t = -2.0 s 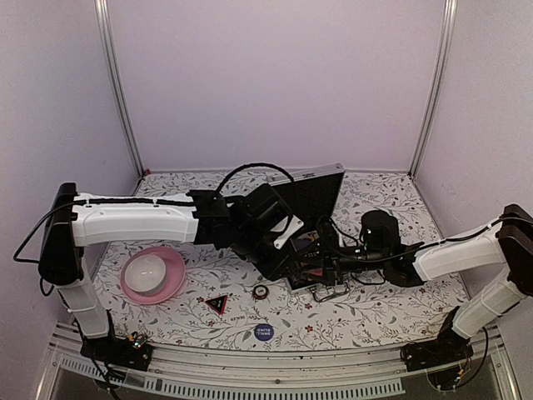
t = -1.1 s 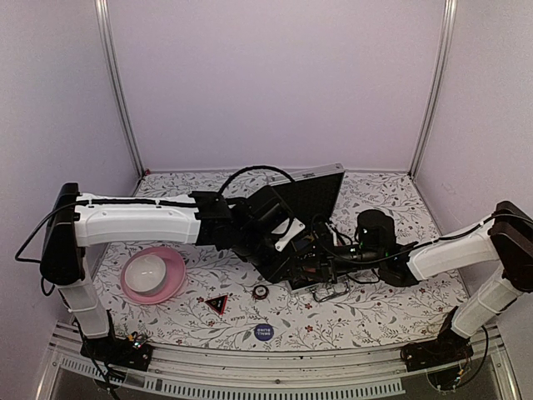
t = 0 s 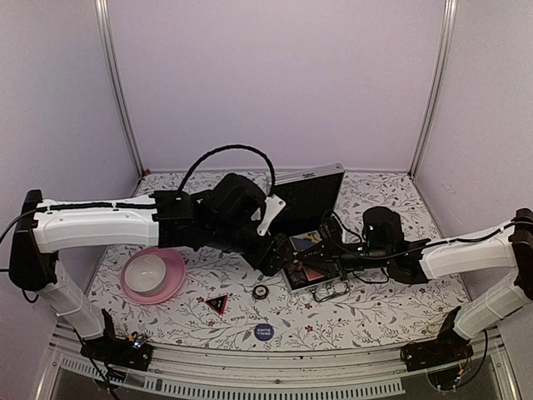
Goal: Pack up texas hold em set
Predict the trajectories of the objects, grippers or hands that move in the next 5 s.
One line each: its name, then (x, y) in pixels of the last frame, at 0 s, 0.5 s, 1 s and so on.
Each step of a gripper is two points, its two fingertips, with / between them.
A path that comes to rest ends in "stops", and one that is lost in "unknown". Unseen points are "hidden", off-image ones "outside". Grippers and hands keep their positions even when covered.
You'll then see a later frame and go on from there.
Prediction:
red and black poker chip: (295, 260) (328, 264) (343, 265) (353, 264) (351, 264) (349, 264) (347, 263) stops
robot's left gripper: (267, 237)/(293, 260) (218, 206)/(248, 217) (172, 184)/(201, 191) (164, 183)/(193, 191) (165, 184)/(194, 191) (166, 184)/(195, 192) stops
robot's right gripper: (298, 257)/(301, 261) (333, 260)/(336, 264) (350, 260)/(354, 265) (354, 258)/(358, 263) (349, 258)/(352, 263) (346, 256)/(352, 264) (344, 252)/(351, 262) (342, 251)/(350, 263) (340, 253)/(349, 266) stops

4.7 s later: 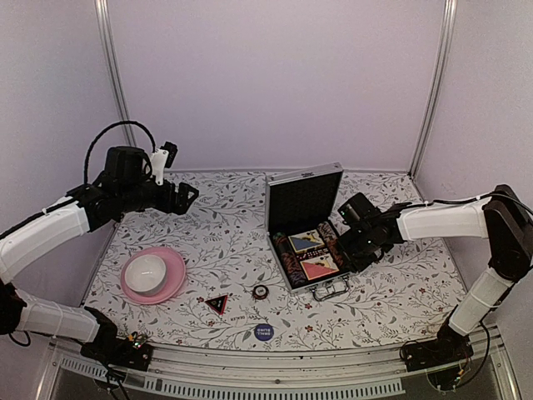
robot's left gripper: (169, 185)/(197, 193) (169, 185)/(197, 193) (169, 188)/(197, 196) (211, 225)/(241, 233) (243, 268)/(275, 270) (248, 278)/(273, 280) (249, 284)/(270, 287) (251, 286)/(271, 290) (252, 290)/(270, 295) stops
robot's right gripper: (338, 252)/(347, 264) (342, 249)/(352, 262) (353, 236)/(363, 249) (371, 201)/(390, 217) (369, 216)/(390, 228) (366, 221)/(387, 232) (362, 221)/(382, 233) (359, 223)/(379, 235) stops

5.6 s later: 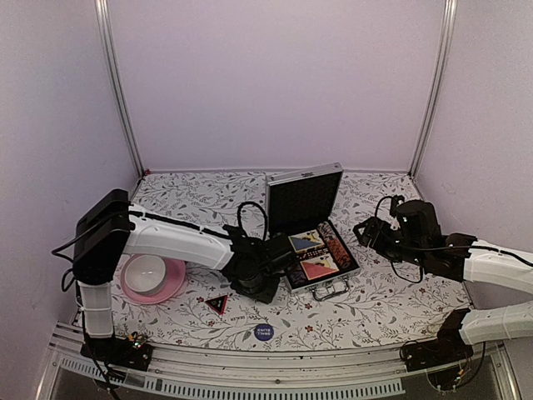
red and black poker chip: hidden hidden hidden hidden hidden hidden (298, 277) (298, 277) (322, 271) (345, 264) (356, 264)
robot's left gripper: (254, 291)/(267, 295) (254, 286)/(268, 291) (265, 278)/(278, 285) (278, 280)/(290, 288) (281, 280)/(292, 289) (282, 279)/(293, 288) (285, 275)/(296, 284) (285, 275)/(297, 284) (258, 246)/(282, 262) (179, 218)/(206, 220) (157, 212)/(185, 213)
robot's right gripper: (355, 228)/(374, 240) (340, 238)/(358, 249) (316, 255)/(329, 266) (298, 265)/(306, 275) (292, 271)/(297, 279) (289, 274)/(293, 280) (288, 275)/(290, 279) (289, 275)/(290, 276) (314, 256)/(314, 256) (347, 258)/(348, 259) (358, 261)/(358, 262)

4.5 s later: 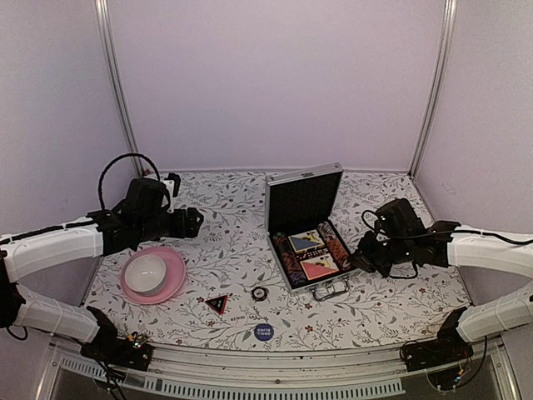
robot's left gripper: (176, 217)/(203, 218) (156, 213)/(185, 214) (146, 217)/(174, 217) (146, 215)/(173, 215) (147, 215)/(174, 215) (148, 215)/(176, 216) (150, 215)/(178, 217) (178, 224)/(203, 221) (239, 263)/(269, 264) (245, 280)/(272, 284) (249, 285)/(274, 289)
robot's right gripper: (349, 259)/(350, 260) (358, 262)/(358, 262) (356, 261)/(356, 262) (352, 259)/(352, 259) (351, 258)/(352, 260) (348, 253)/(353, 261) (358, 239)/(366, 251) (360, 210)/(383, 228) (352, 213)/(378, 223) (350, 223)/(375, 232) (349, 225)/(374, 233)

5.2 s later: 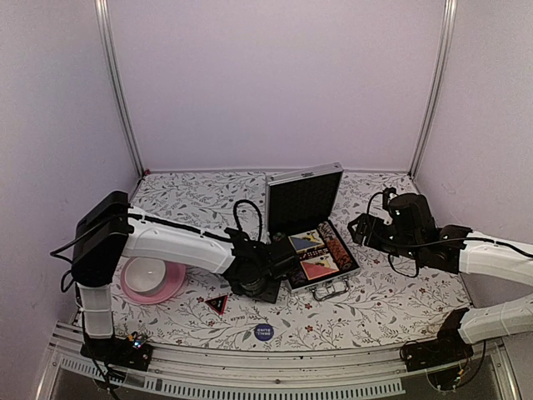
robot's left gripper: (249, 288)/(271, 293) (250, 290)/(270, 295) (252, 293)/(270, 297) (255, 293)/(268, 297) (256, 284)/(269, 289) (276, 268)/(287, 276) (289, 267)/(299, 276) (293, 270)/(302, 280) (293, 271)/(302, 280) (293, 271)/(302, 281) (281, 262)/(304, 286)
robot's right gripper: (349, 225)/(374, 233) (349, 227)/(374, 236) (350, 229)/(374, 239) (355, 225)/(377, 235) (343, 216)/(365, 227) (337, 233)/(352, 245) (318, 256)/(327, 268) (304, 261)/(310, 273) (299, 267)/(302, 274) stops

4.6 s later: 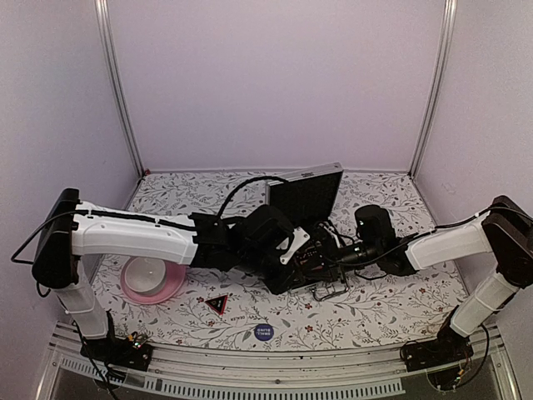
red and black poker chip: (298, 277) (301, 268) (341, 261) (356, 262) (354, 267) (350, 266) stops
robot's left gripper: (293, 271)/(302, 281) (273, 257)/(298, 282) (204, 227)/(232, 236) (185, 228)/(211, 234) (182, 218)/(209, 224) stops
robot's right gripper: (298, 273)/(299, 275) (305, 263)/(307, 264) (343, 255)/(345, 257) (361, 254)/(363, 256) (356, 263)/(357, 265) (351, 258)/(352, 260) stops

